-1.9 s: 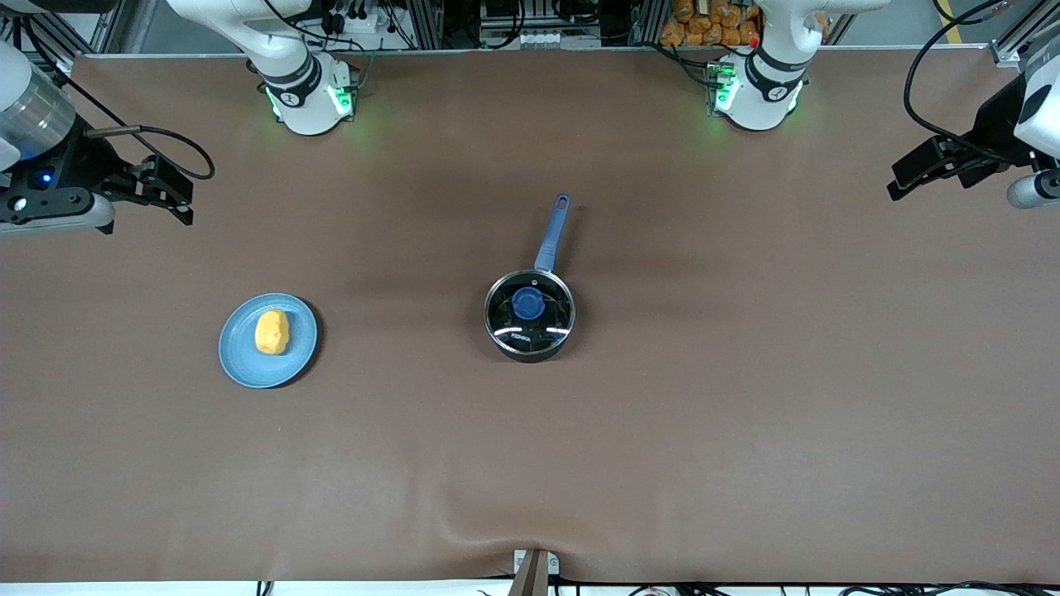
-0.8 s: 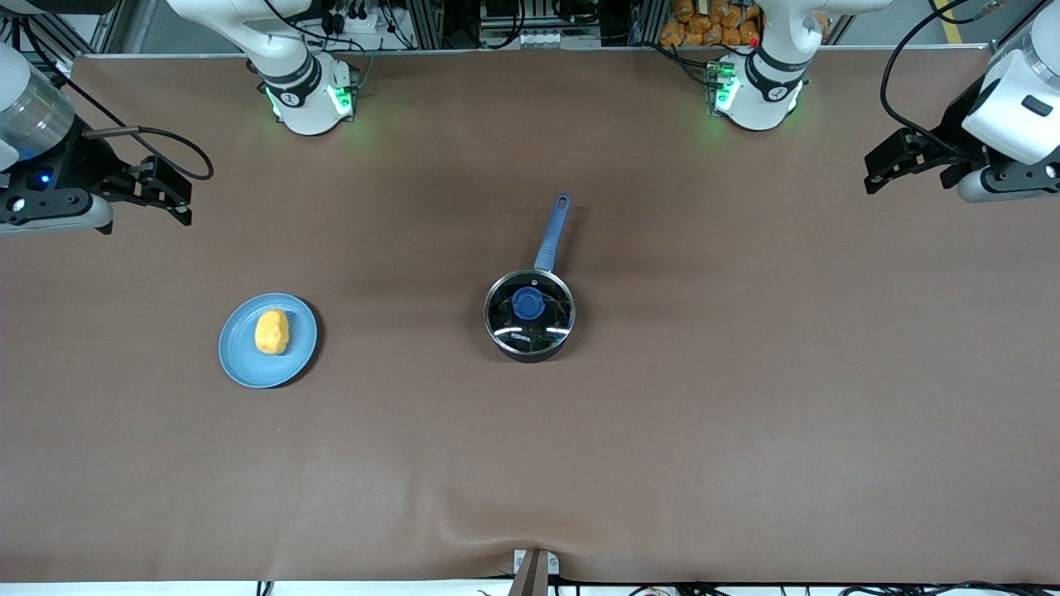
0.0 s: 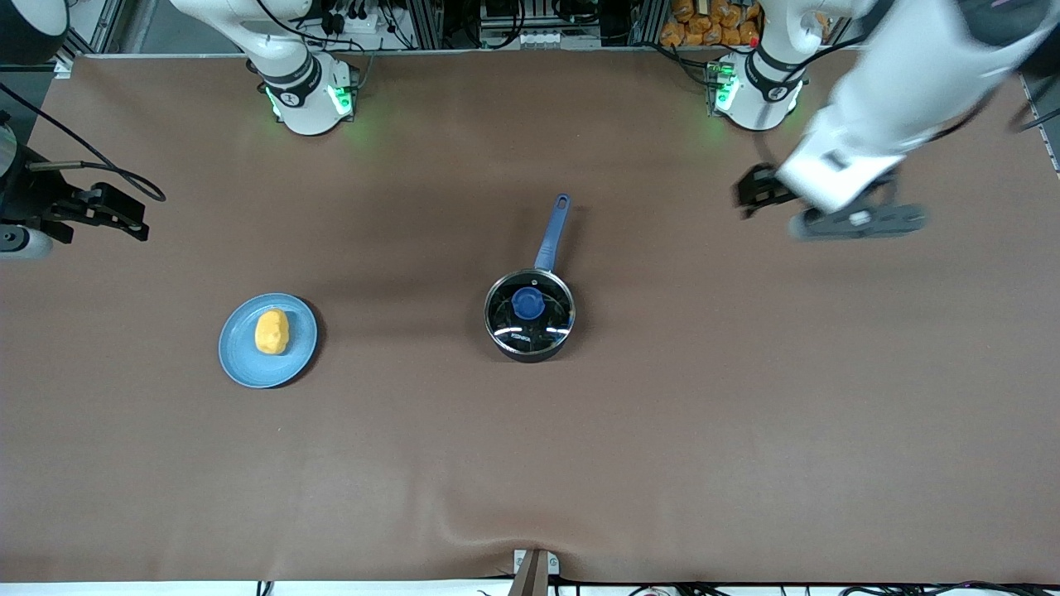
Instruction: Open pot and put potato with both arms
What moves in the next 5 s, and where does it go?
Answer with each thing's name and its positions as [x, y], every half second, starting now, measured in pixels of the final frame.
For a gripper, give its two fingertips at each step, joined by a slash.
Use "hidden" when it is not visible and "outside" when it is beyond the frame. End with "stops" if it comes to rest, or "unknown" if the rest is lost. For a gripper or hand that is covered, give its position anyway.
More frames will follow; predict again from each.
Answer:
glass lid with blue knob: [530, 311] [530, 311] [530, 311] [530, 311] [530, 311] [530, 311] [530, 311] [529, 315] [585, 318] [662, 317] [719, 315]
robot's left gripper: [747, 214]/[813, 211] [614, 278]/[668, 260] [546, 304]/[593, 283] [514, 311]/[560, 293] [511, 316]/[557, 301] [510, 315]/[553, 304] [513, 314]/[543, 307] [510, 315]/[540, 309] [550, 318]/[584, 307] [666, 321]/[702, 307] [711, 320]/[748, 310]
robot's right gripper: [75, 237]/[144, 234] [81, 243]/[146, 241] [100, 252]/[162, 250] [131, 282]/[187, 281] [174, 303]/[225, 302] [199, 318]/[245, 317] [223, 334]/[266, 333] [238, 336]/[280, 335] [247, 337]/[283, 335] [255, 338]/[279, 337] [224, 338]/[251, 335]

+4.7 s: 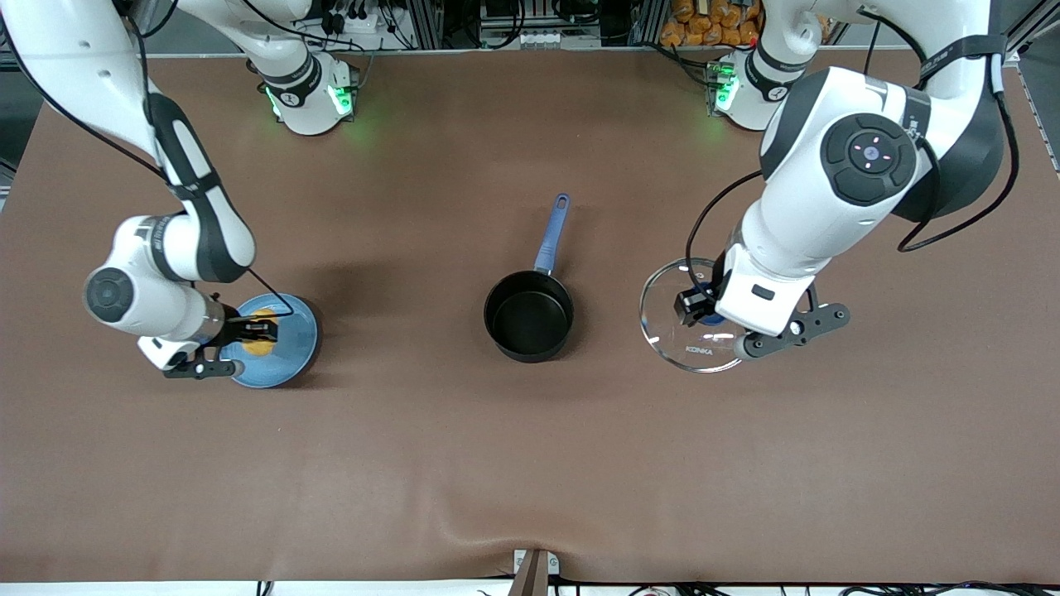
glass lid with blue knob: [697, 315] [737, 316] [764, 315] stops
yellow potato: [258, 333] [246, 327] [274, 316] [385, 302] [457, 300] hidden hidden hidden hidden hidden [530, 324]
robot's left gripper: [688, 321]/[724, 308] [740, 321]/[777, 313] [754, 320]/[790, 313] [756, 319]/[791, 312] [758, 318]/[792, 313] [763, 323]/[796, 319] [766, 324]/[798, 321] [763, 321]/[794, 319] stops
robot's right gripper: [247, 338]/[272, 336] [214, 335]/[244, 332] [254, 318]/[287, 315] [376, 307]/[408, 310] [468, 303]/[497, 308] [500, 315]/[528, 313] [518, 316]/[544, 312] [519, 323]/[545, 320] [519, 327]/[544, 323] [516, 328]/[545, 324] [513, 334]/[546, 330]

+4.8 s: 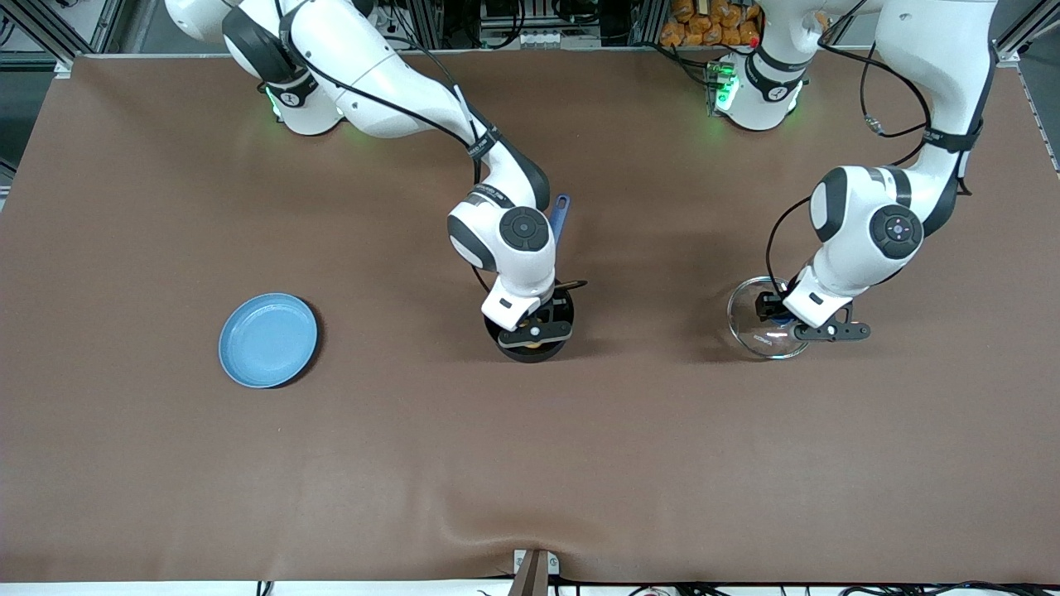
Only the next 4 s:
robot's left gripper: [764, 318]/[792, 317] [759, 320]/[799, 319] [803, 313]/[854, 310] [854, 262]/[915, 259] [883, 219]/[950, 217] [872, 198]/[941, 195] [865, 197]/[932, 194] [871, 190]/[942, 187] [884, 190]/[955, 185]
robot's right gripper: [515, 330]/[545, 326] [502, 331]/[545, 327] [461, 309]/[513, 307] [346, 274]/[408, 277] [204, 255]/[272, 256] [114, 231]/[185, 234] [104, 230]/[171, 232] [81, 241]/[150, 238] [61, 238]/[127, 239]

